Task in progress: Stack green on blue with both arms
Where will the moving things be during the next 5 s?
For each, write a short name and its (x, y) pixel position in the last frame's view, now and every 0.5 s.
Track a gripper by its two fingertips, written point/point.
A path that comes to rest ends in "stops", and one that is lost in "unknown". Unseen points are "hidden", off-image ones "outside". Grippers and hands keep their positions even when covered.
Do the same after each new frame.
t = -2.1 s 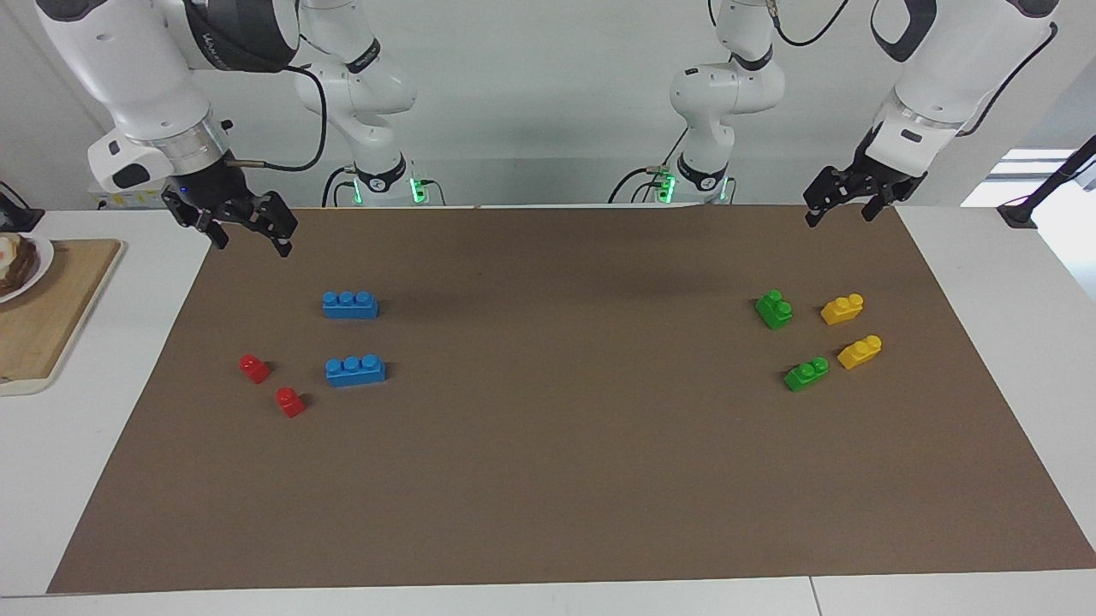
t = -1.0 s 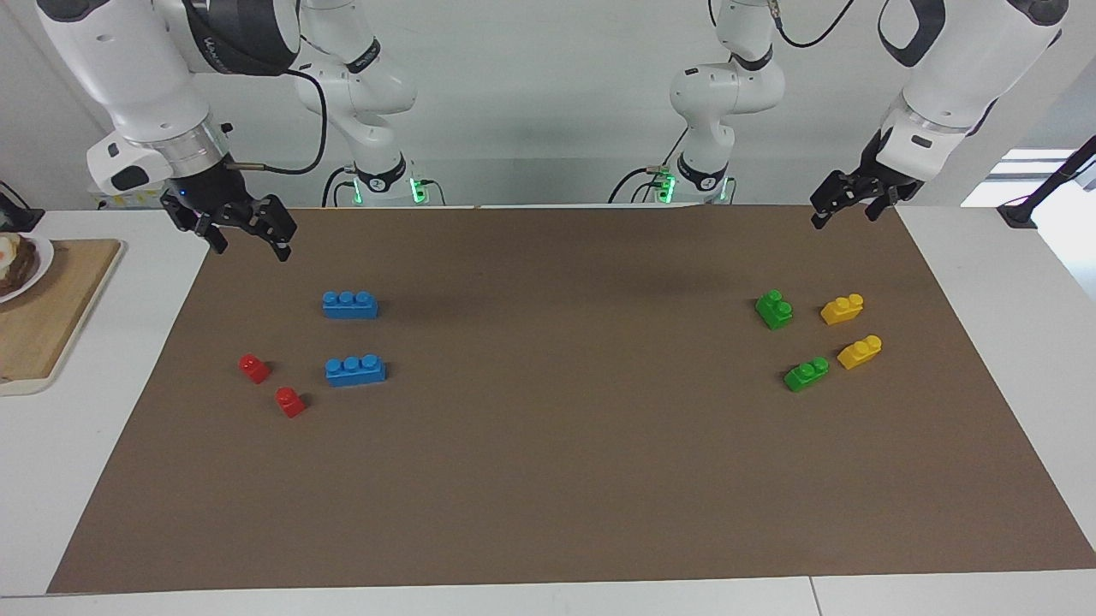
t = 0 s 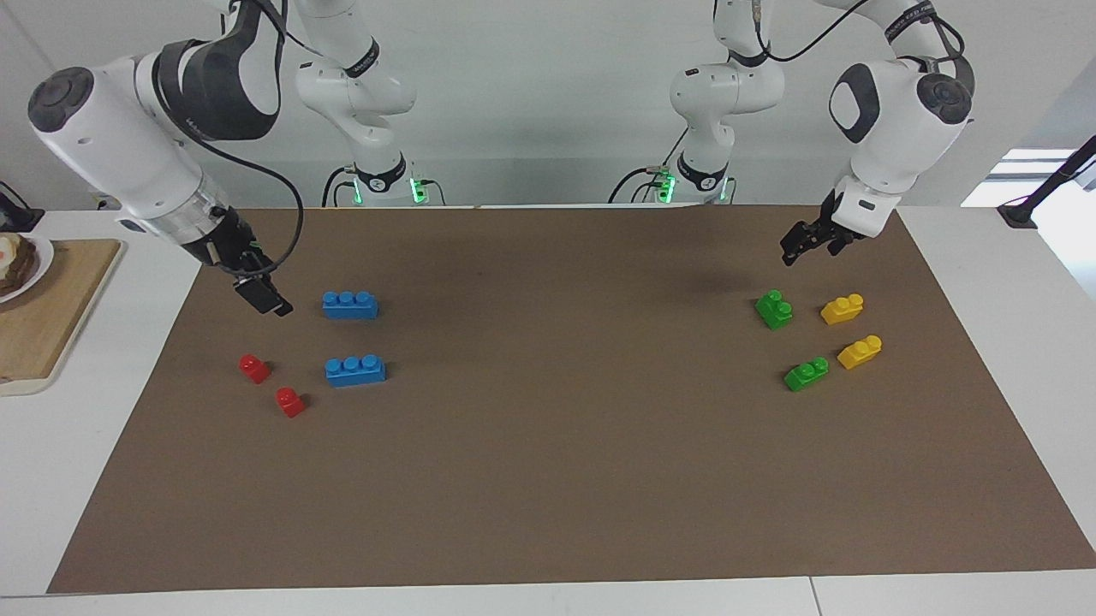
long blue brick: (356, 370) (356, 370) (356, 370) (356, 370) (356, 370) (356, 370) (356, 370) (357, 370) (369, 373) (438, 370) (539, 349)
green brick: (774, 310) (774, 310) (774, 310) (774, 310) (774, 309) (786, 297) (798, 274) (787, 257) (781, 258) (750, 265) (711, 274)
robot's left gripper: (790, 261)/(832, 251) (776, 275)/(815, 264) (767, 302)/(804, 290) (760, 309)/(796, 298) (761, 313)/(784, 304) (781, 298)/(794, 292) (793, 275)/(805, 265) (779, 263)/(783, 249) (780, 267)/(782, 252) (743, 274)/(739, 259) (723, 280)/(714, 266)
robot's right gripper: (271, 272)/(286, 311) (304, 317)/(299, 361) (322, 334)/(317, 377) (337, 347)/(332, 389) (345, 364)/(341, 404) (349, 362)/(346, 403) (347, 362)/(346, 399) (348, 370)/(346, 394) (358, 376)/(357, 390) (430, 376)/(428, 392) (530, 349)/(531, 365)

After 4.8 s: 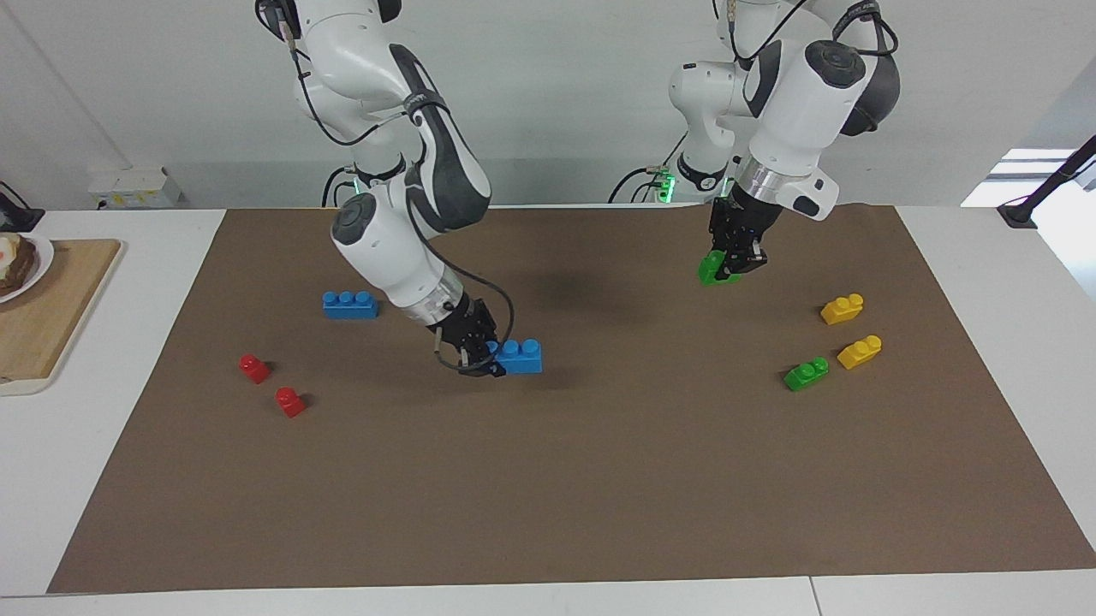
long blue brick: (515, 356) (573, 339) (589, 346) (589, 350) stops
green brick: (719, 269) (699, 281) (665, 298) (640, 304) (623, 314) (607, 325) (598, 332) (596, 337) stops
robot's left gripper: (722, 277)/(715, 263) (708, 290)/(699, 276) (671, 311)/(661, 296) (650, 313)/(642, 299) (625, 329)/(618, 314) (606, 335)/(601, 321) (599, 341)/(594, 327) (595, 345)/(592, 331) (592, 348)/(590, 334) stops
robot's right gripper: (500, 359)/(499, 375) (562, 340)/(563, 355) (579, 345)/(579, 360) (581, 349)/(580, 364) stops

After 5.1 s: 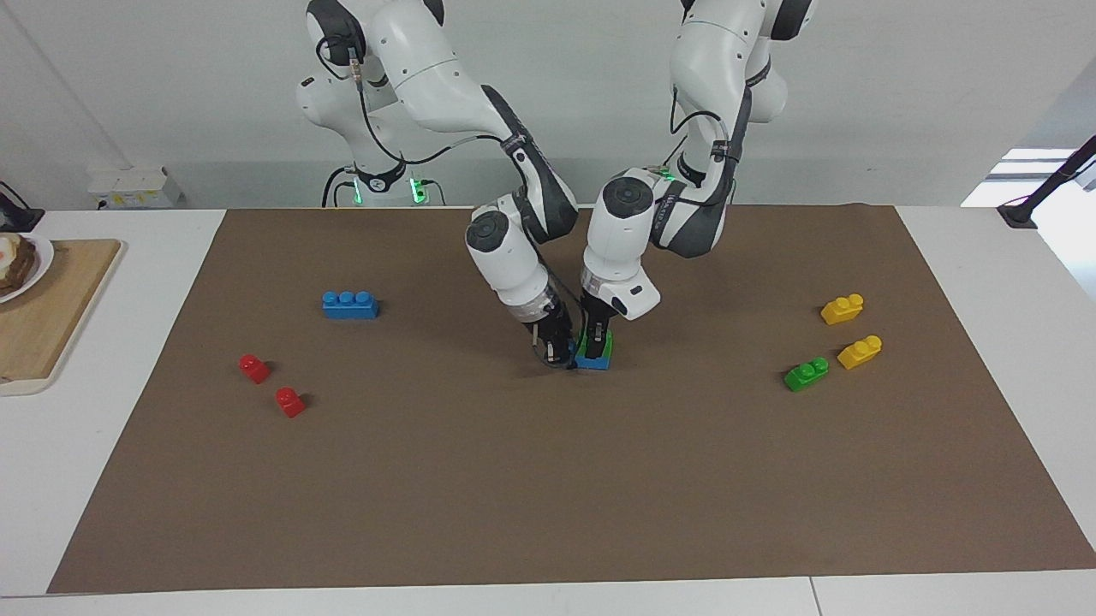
robot's left gripper: (591, 357)/(592, 332) (616, 356)/(614, 317) (683, 331)/(673, 290) (762, 302)/(761, 258) (794, 274)/(812, 237) (822, 260)/(855, 233) (829, 260)/(865, 235) (809, 266)/(853, 248) (804, 265)/(851, 252) (810, 267)/(860, 256) (811, 267)/(862, 257)
robot's right gripper: (575, 354)/(574, 368) (571, 347)/(568, 376) (569, 341)/(566, 378) (568, 332)/(564, 371) (538, 312)/(533, 354) (444, 288)/(458, 323) (327, 259)/(368, 275) (247, 239)/(303, 242) (228, 237)/(287, 241) (219, 236)/(279, 241) (219, 236)/(279, 241)

